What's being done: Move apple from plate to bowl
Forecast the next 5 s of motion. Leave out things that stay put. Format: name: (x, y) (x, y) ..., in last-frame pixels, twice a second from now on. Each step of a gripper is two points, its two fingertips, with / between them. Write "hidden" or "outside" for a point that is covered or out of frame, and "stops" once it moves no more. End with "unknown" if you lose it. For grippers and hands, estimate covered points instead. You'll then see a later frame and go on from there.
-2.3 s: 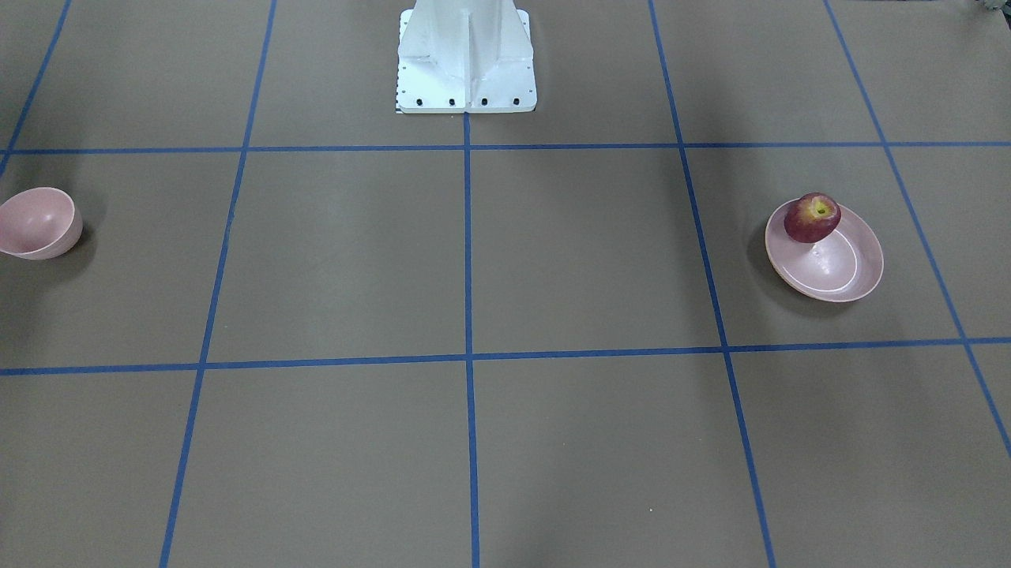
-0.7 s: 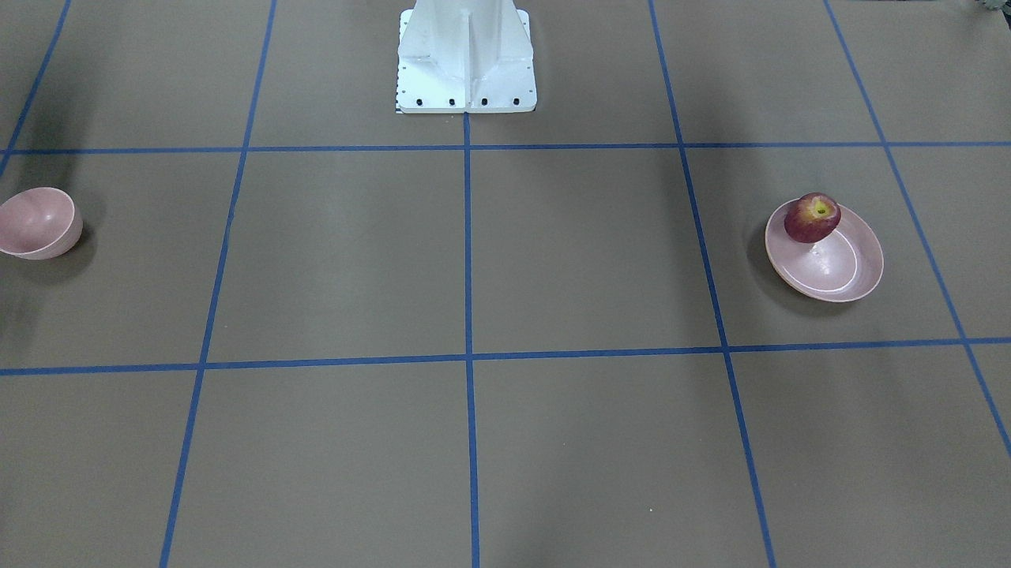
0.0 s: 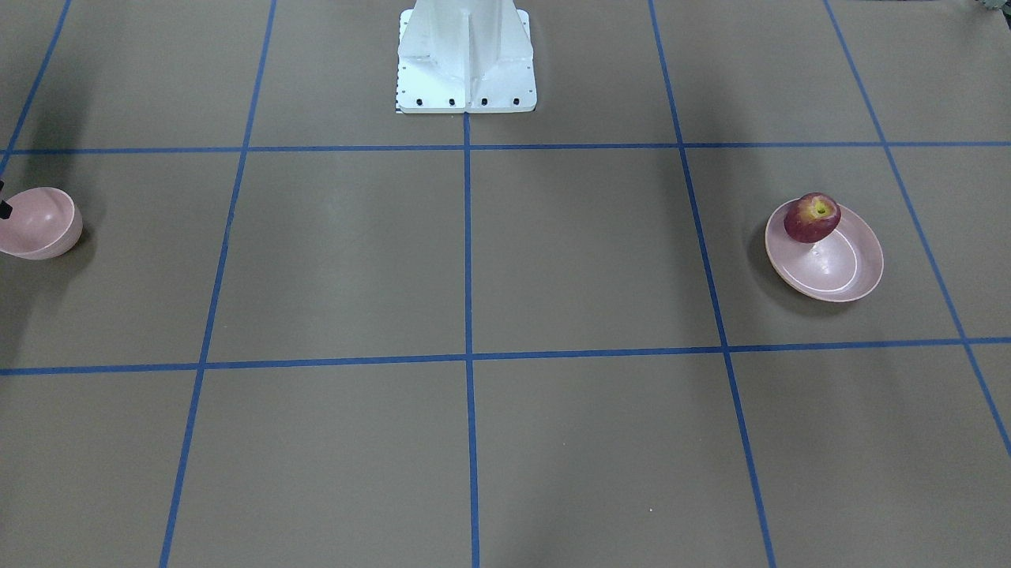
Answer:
pink bowl: (38, 224) (44, 223) (83, 228) (182, 242) (282, 257) (362, 264) (409, 257) (455, 250) (473, 250) stops
robot's right gripper: (2, 215)/outside (11, 226)/outside (14, 230)/(11, 230) (67, 242)/(65, 243) (211, 267)/(209, 267) (346, 261)/(343, 261) (419, 246)/(417, 246) (432, 243)/(429, 243) (444, 248)/(430, 247) (437, 255)/(386, 252) (281, 292)/(210, 295)

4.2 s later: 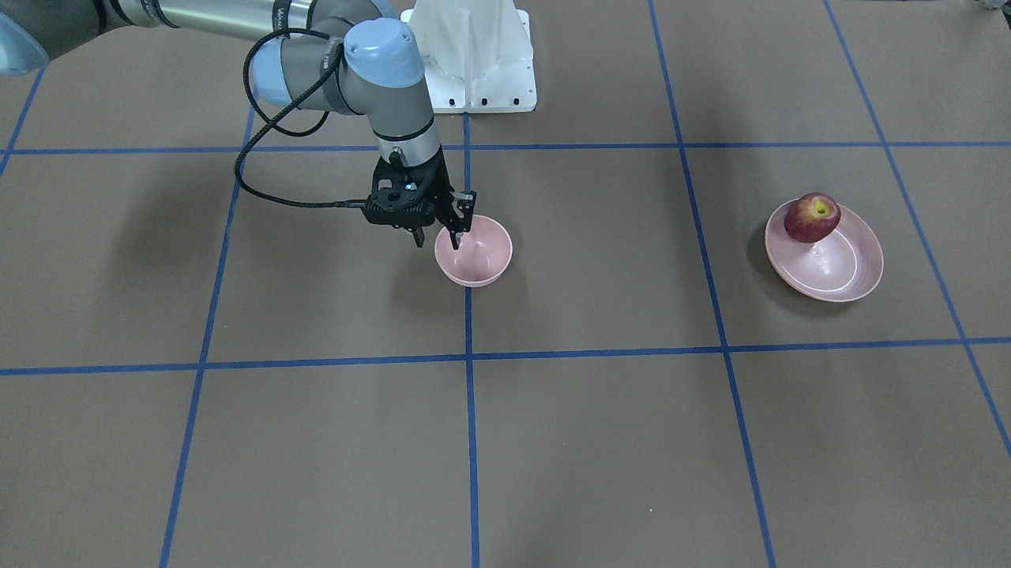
red apple: (812, 218) (812, 218) (812, 218) (812, 218) (812, 218) (812, 218) (812, 218) (812, 218) (812, 218) (806, 210) (794, 195)
robot's left gripper: outside outside outside outside/(952, 191) (939, 211)/(880, 201) (868, 210)/(814, 202) (849, 212)/(797, 203) (843, 223)/(791, 215) (839, 235)/(787, 228) stops
robot's right gripper: (451, 249)/(422, 247) (384, 269)/(320, 267) (162, 304)/(84, 312) outside outside outside stops

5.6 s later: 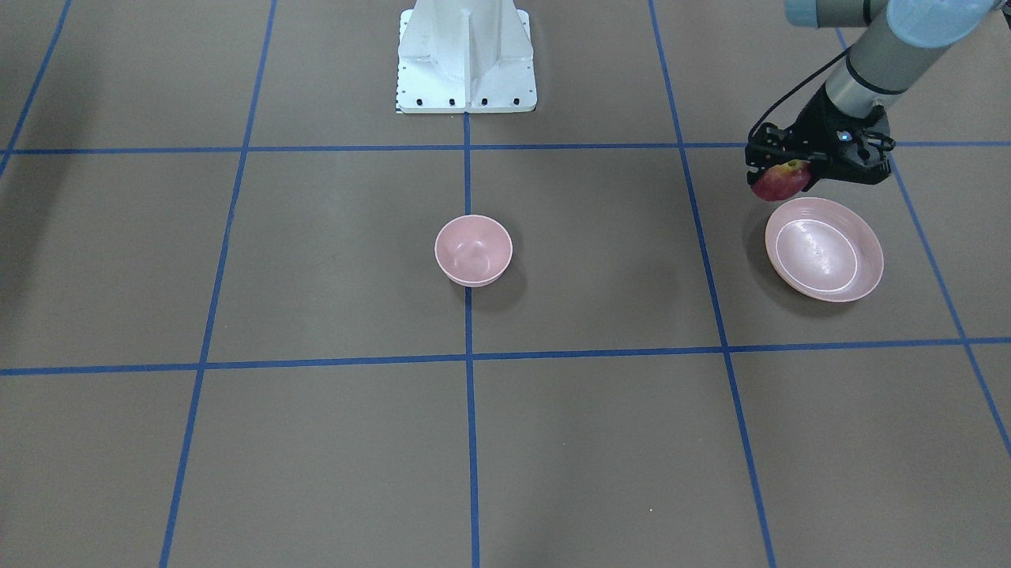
red apple: (780, 177) (634, 181) (532, 191) (509, 215) (486, 239) (471, 253) stops
robot's left gripper: (801, 191)/(753, 184) (668, 166)/(614, 166) (530, 219)/(480, 222) (503, 249)/(457, 251) (492, 250)/(445, 250) (497, 253)/(442, 253) (551, 235)/(490, 232) (710, 223)/(644, 213) (908, 197)/(839, 187) outside/(981, 142) outside

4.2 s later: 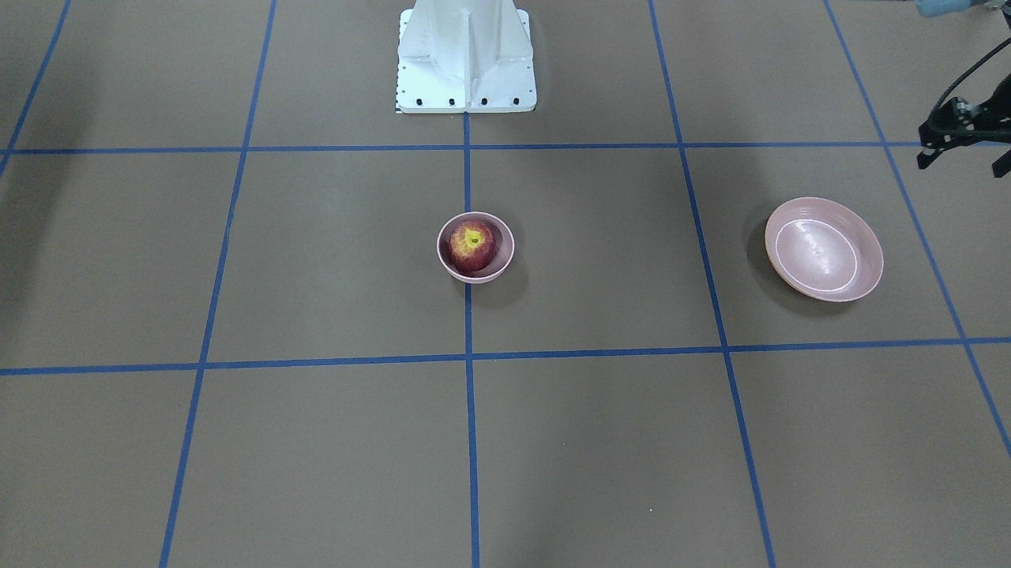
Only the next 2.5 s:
robot's left gripper: (988, 174)/(918, 166) outside/(1008, 127) outside stops

